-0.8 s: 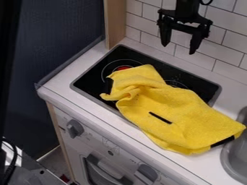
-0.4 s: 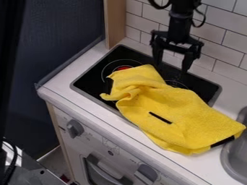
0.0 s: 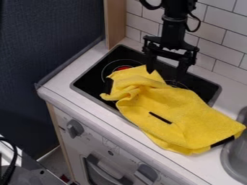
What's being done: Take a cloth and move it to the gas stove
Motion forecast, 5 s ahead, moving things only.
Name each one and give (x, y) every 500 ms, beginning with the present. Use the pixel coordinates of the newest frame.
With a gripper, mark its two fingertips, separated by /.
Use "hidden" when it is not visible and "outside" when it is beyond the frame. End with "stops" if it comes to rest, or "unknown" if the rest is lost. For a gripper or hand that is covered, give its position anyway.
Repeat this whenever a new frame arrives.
yellow cloth: (172, 110) (172, 110) (172, 111) (171, 103) (164, 86) (150, 73) (140, 71) (138, 70) stops
black robot gripper: (150, 74)/(178, 81) (151, 95)/(179, 104) (151, 114)/(178, 125) (150, 102)/(175, 113) (145, 84)/(167, 93) (131, 70)/(152, 79) (121, 63)/(140, 73) (117, 51)/(137, 61) (132, 57)/(157, 65) (151, 68)/(182, 74) (169, 80)/(206, 83)

